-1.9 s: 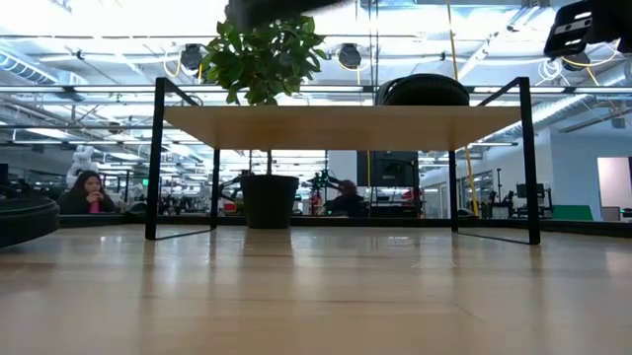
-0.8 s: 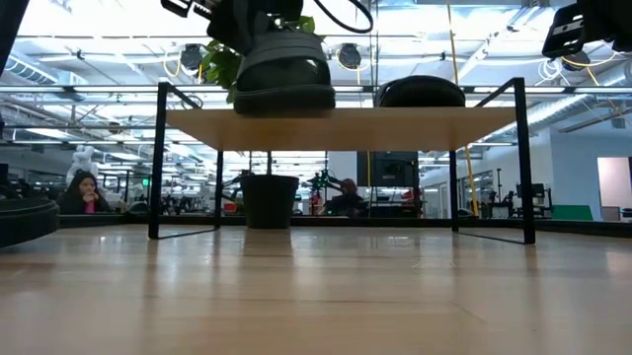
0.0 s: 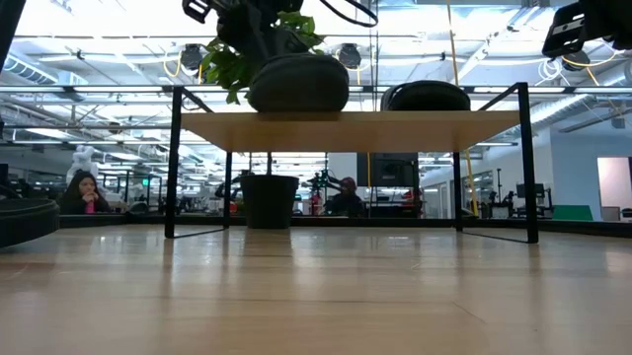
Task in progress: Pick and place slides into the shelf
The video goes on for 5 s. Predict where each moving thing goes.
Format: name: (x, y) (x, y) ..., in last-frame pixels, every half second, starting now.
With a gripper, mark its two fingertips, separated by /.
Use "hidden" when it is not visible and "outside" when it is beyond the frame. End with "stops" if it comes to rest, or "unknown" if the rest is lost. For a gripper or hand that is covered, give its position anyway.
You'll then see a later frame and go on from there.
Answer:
black slide sandal: (298, 83) (306, 80) (306, 80) (306, 80) (306, 80) (306, 80) (306, 80) (302, 77) (295, 75) (293, 62) (301, 78)
robot's left gripper: (278, 72)/(266, 66) (288, 72)/(270, 63) (285, 1)/outside outside outside/(313, 3) (305, 10)/(316, 24) (300, 32)/(303, 45) (301, 45)/(303, 65) (299, 65)/(299, 67) (299, 44)/(299, 44) (306, 57)/(306, 57)

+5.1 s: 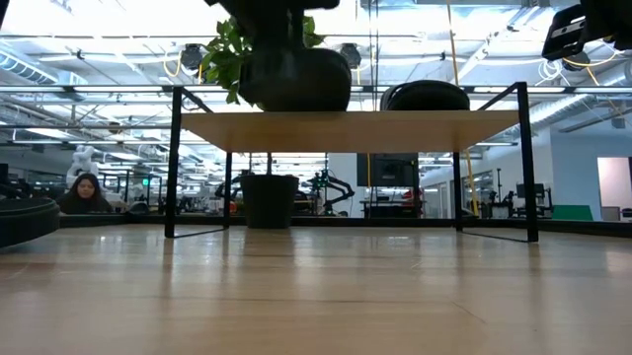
black slide sandal: (302, 81) (310, 78) (321, 81) (327, 86) (328, 88) (325, 87) (321, 86) (320, 87) (320, 88) (321, 90) (321, 93)
robot's left gripper: (309, 61)/(309, 62) (314, 52)/(314, 52) (326, 64)/(326, 64) (331, 73)/(331, 76) (327, 63)/(330, 79) (320, 24)/(324, 50) (323, 50)/(325, 73) (324, 68)/(323, 89) (325, 76)/(325, 83) (324, 76)/(325, 86) (322, 84)/(323, 93)

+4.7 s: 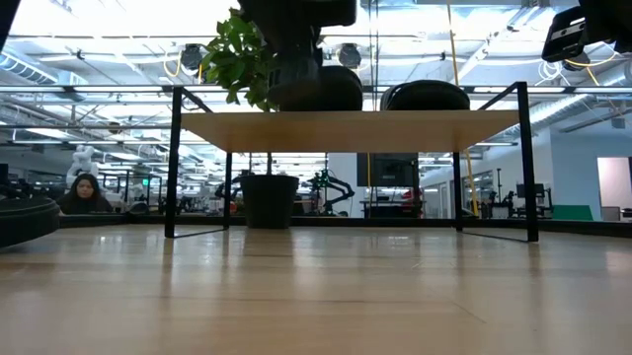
robot's left gripper: (322, 76)/(323, 87) (326, 90)/(327, 99) (324, 84)/(326, 106) (320, 60)/(320, 92) outside/(310, 14) outside outside (216, 25)/(216, 25) (187, 21)/(187, 21) (151, 40)/(151, 40) (135, 49)/(135, 49)

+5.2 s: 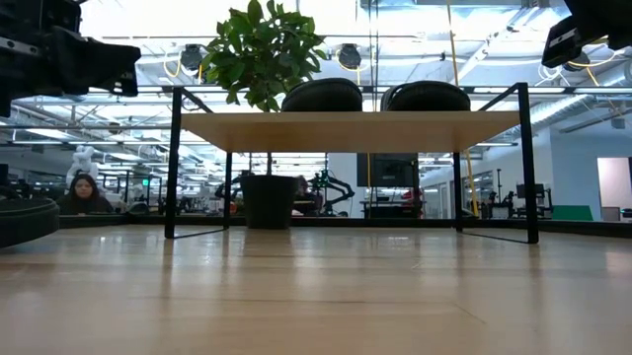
robot's left gripper: (135, 52)/(135, 52) (136, 60)/(135, 59) (151, 43)/(151, 43) (154, 49)/(153, 48) (154, 48)/(152, 47) (154, 49)/(152, 48) (154, 50)/(152, 49) (155, 60)/(153, 59) stops
robot's right gripper: outside (560, 9)/(560, 9) outside outside outside outside outside outside outside outside outside

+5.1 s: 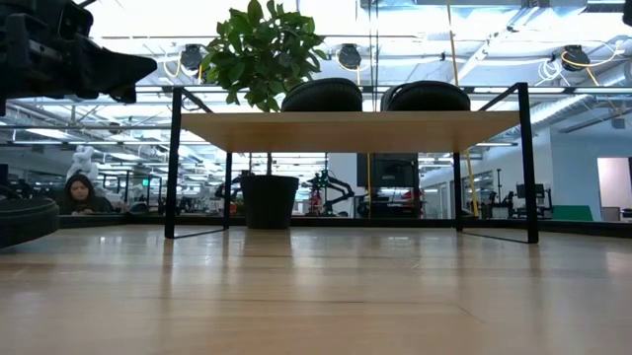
black slide sandal: hidden hidden hidden hidden hidden (627, 126) (615, 118) (598, 142) (565, 123) (551, 177) (536, 209)
robot's left gripper: (155, 65)/(153, 64) (160, 70)/(159, 69) (164, 78)/(162, 77) (164, 89)/(162, 88) stops
robot's right gripper: outside outside outside outside outside outside outside outside outside (587, 113)/(586, 115) (503, 145)/(502, 146)

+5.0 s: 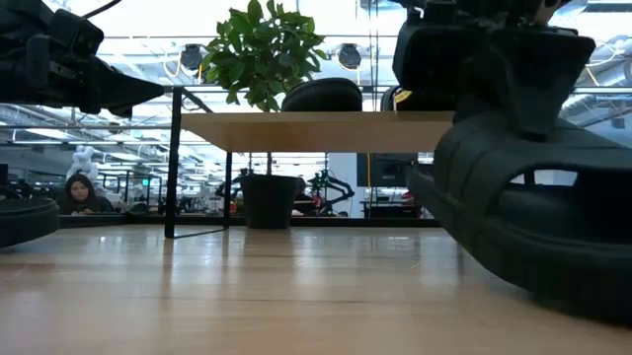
black slide sandal: (536, 209) (530, 220) (525, 229) stops
robot's right gripper: (503, 145)/(502, 146) (484, 153)/(476, 170) (482, 146)/(464, 184) (463, 108)/(445, 146) outside outside (460, 86)/(456, 83) (461, 48)/(457, 50) outside outside (597, 150)/(597, 150)

